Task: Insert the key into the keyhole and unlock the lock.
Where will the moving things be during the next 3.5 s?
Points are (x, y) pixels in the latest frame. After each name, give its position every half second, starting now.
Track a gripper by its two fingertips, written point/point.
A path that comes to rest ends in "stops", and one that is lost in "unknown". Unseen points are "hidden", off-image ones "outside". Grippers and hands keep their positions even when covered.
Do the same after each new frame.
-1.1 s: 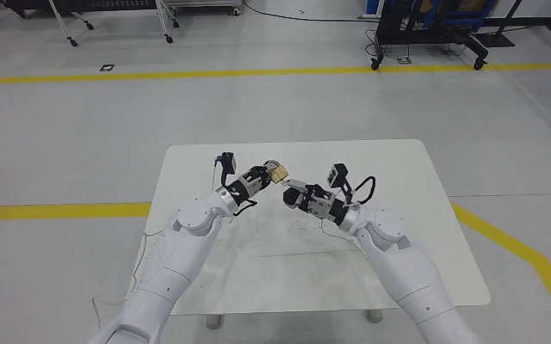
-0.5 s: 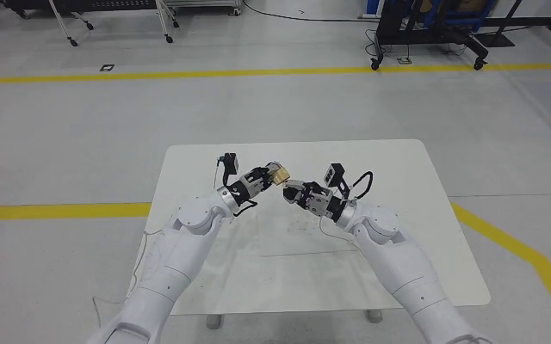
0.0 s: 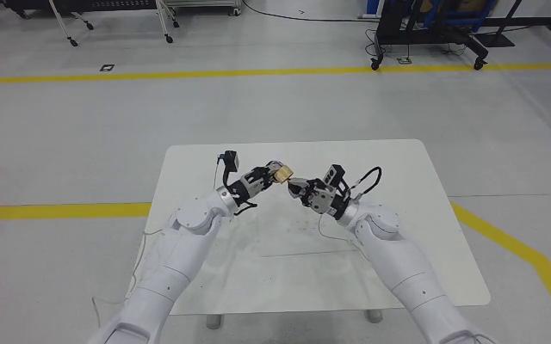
brass padlock: (281, 171) (278, 173) (275, 174) (280, 187) (291, 205) (295, 211) stops
small silver key: (289, 181) (284, 184) (279, 188) (277, 201) (294, 214) (305, 218) stops
robot's left gripper: (282, 164)/(282, 164) (281, 161)/(281, 161) (280, 161)/(280, 160) (282, 167)/(283, 167) (294, 199)/(295, 199) (286, 204)/(305, 201) (270, 176)/(291, 170) (225, 147)/(238, 138)
robot's right gripper: (289, 178)/(288, 179) (295, 177)/(294, 178) (296, 173)/(290, 183) (328, 156)/(315, 183) (358, 155)/(345, 179) (358, 155)/(345, 179) (382, 141)/(362, 167) (464, 119)/(420, 138)

